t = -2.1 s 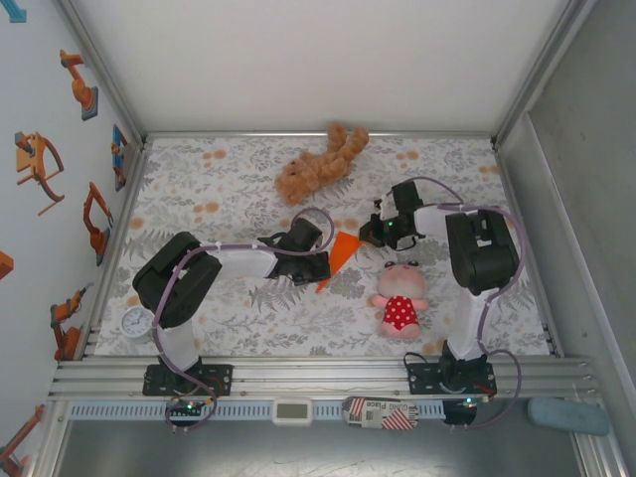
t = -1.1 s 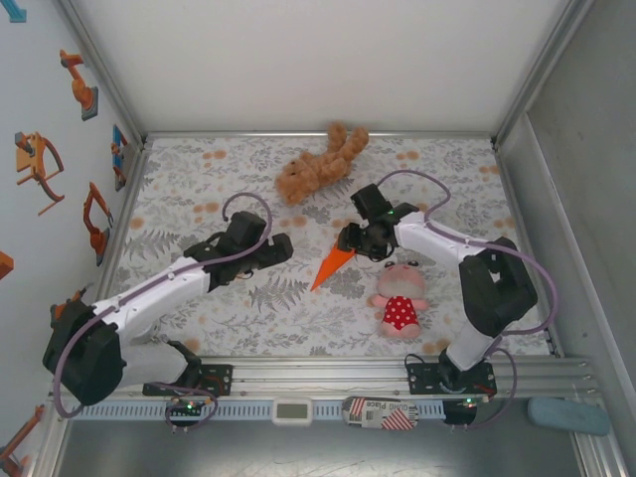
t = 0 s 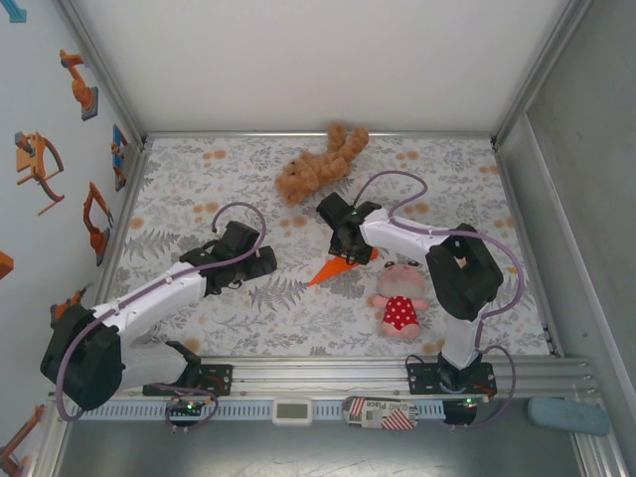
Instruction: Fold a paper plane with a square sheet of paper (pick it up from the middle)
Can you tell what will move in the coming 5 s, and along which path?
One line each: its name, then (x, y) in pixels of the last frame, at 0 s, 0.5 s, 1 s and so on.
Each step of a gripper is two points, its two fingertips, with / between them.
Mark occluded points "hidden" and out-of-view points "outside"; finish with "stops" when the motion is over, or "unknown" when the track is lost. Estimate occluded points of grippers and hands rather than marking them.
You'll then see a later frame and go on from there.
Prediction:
orange paper plane: (347, 261) (345, 261) (344, 261) (343, 260) (318, 247) (300, 242) (308, 247) (311, 247) (314, 246) (316, 239) (318, 242)
robot's left gripper: (234, 268)/(267, 260) (235, 269)/(268, 262) (237, 272)/(270, 265) (238, 272)/(270, 265) (231, 268)/(264, 258) (227, 266)/(259, 252) (258, 264)/(281, 252) (286, 251)/(299, 244) (299, 245)/(304, 242) (298, 237)/(299, 237) (297, 243)/(298, 243)
robot's right gripper: (340, 251)/(357, 256) (337, 253)/(355, 260) (344, 253)/(352, 257) (349, 253)/(349, 253) (325, 233)/(326, 233) (306, 238)/(307, 238) (321, 239)/(321, 239) (324, 238)/(324, 238) (326, 239)/(326, 240) (333, 232)/(333, 232) (341, 239)/(341, 239)

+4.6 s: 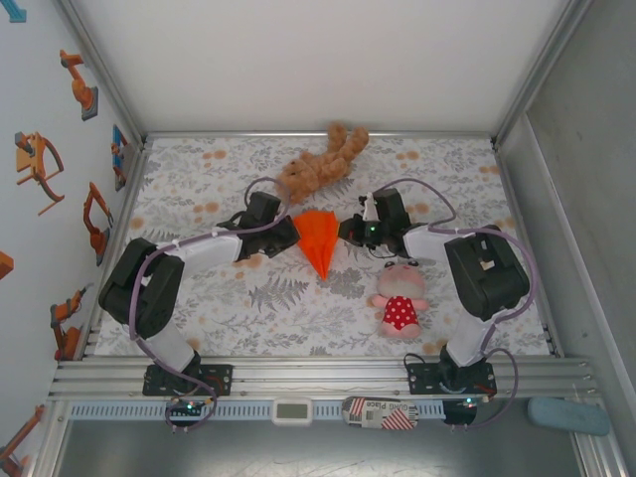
orange paper plane: (317, 237) (318, 243) (320, 248) (317, 251) (317, 252) (317, 253) (317, 253) (328, 244) (344, 231) stops
robot's left gripper: (298, 237)/(298, 237) (298, 244)/(299, 244) (299, 249)/(299, 249) (302, 250)/(302, 249) (302, 250)/(303, 250) (305, 248)/(306, 248) (305, 249)/(307, 248) (295, 245)/(306, 239) (256, 249)/(280, 237) (251, 253)/(276, 241) (246, 256)/(275, 241)
robot's right gripper: (336, 232)/(336, 232) (341, 242)/(341, 242) (343, 246)/(346, 248) (333, 249)/(345, 251) (315, 260)/(328, 261) (310, 268)/(324, 266) (317, 266)/(325, 265) (325, 262)/(328, 261) (349, 237)/(350, 237) stops

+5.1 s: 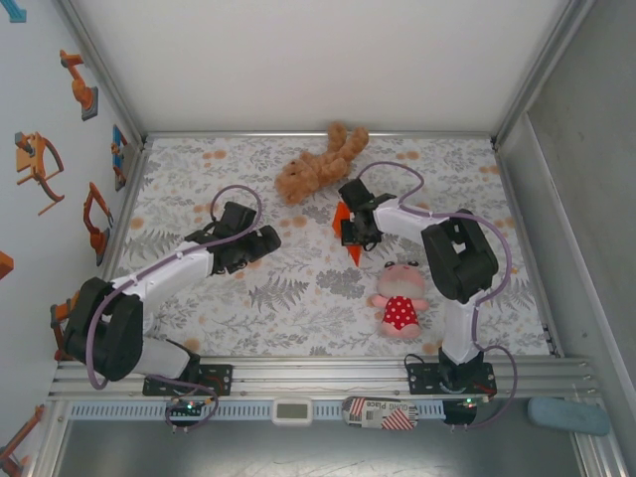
orange paper plane: (348, 228) (350, 213) (351, 212) (352, 214) (353, 216) stops
robot's left gripper: (243, 256)/(272, 241) (231, 255)/(262, 240) (232, 256)/(262, 242) (233, 257)/(263, 243) (234, 259)/(264, 245) (234, 259)/(265, 245) (235, 260)/(265, 247) (235, 260)/(265, 247) (226, 248)/(258, 234) (159, 231)/(192, 212) (151, 244)/(186, 232)
robot's right gripper: (353, 240)/(353, 240) (355, 222)/(356, 222) (353, 229)/(359, 229) (352, 229)/(361, 229) (352, 227)/(362, 228) (351, 229)/(365, 229) (350, 232)/(366, 232) (350, 230)/(366, 231) (357, 205)/(375, 208) (429, 196)/(464, 206) (455, 231)/(488, 244)

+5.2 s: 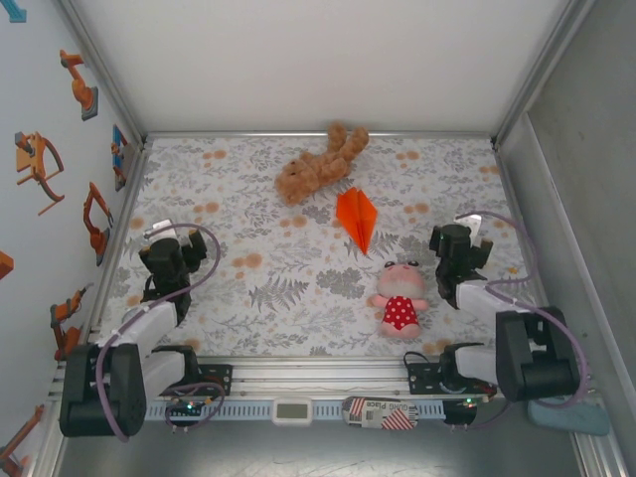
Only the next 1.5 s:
robot's left gripper: (156, 243)/(191, 233) (174, 233)/(207, 229) (172, 221)/(205, 217) (171, 224)/(205, 219)
robot's right gripper: (447, 230)/(480, 240) (434, 222)/(466, 227) stops

